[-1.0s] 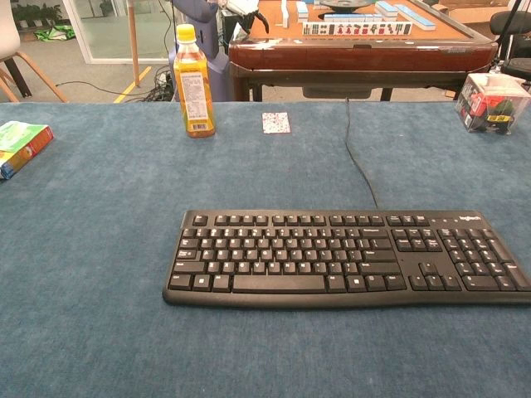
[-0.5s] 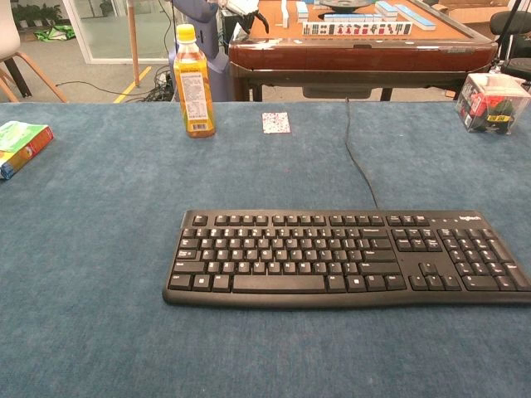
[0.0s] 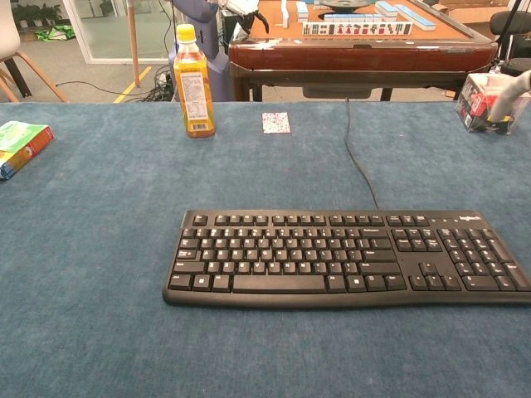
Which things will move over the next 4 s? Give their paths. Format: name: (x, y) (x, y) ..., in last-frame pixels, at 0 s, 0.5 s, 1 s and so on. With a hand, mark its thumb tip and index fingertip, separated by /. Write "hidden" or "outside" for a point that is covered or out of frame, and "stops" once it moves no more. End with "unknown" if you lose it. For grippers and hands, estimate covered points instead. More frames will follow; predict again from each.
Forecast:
right robot hand: (529, 124)/(494, 119) (436, 169)/(398, 174) (403, 211)/(368, 217) (395, 232)/(362, 237) (406, 246)/(372, 252) (407, 257)/(376, 262) (408, 258)/(377, 263) (438, 224)/(400, 230) (529, 149)/(500, 159)

